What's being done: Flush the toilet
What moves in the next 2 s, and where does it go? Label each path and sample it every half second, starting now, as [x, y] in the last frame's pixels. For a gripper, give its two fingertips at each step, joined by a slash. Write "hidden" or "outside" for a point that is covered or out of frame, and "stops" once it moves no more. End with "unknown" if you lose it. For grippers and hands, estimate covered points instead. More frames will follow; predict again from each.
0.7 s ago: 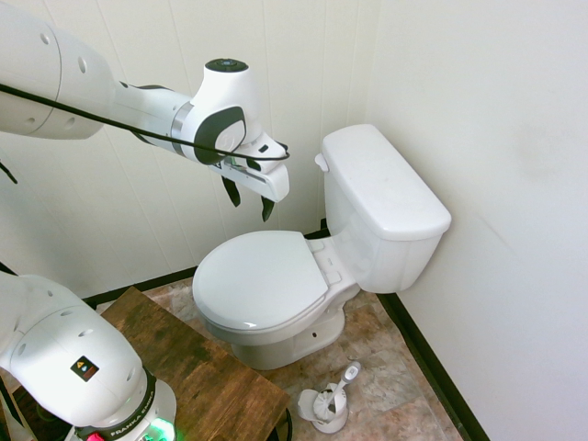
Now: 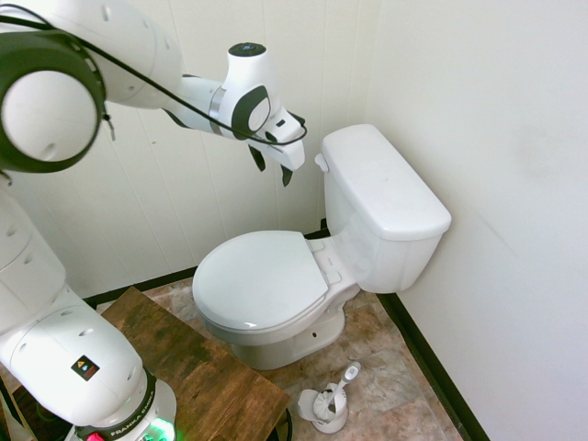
robot gripper: [262, 171]/[285, 186] [292, 150]/[311, 165] [304, 150]/[316, 161] [313, 152]/[319, 158] [318, 156]/[320, 159]

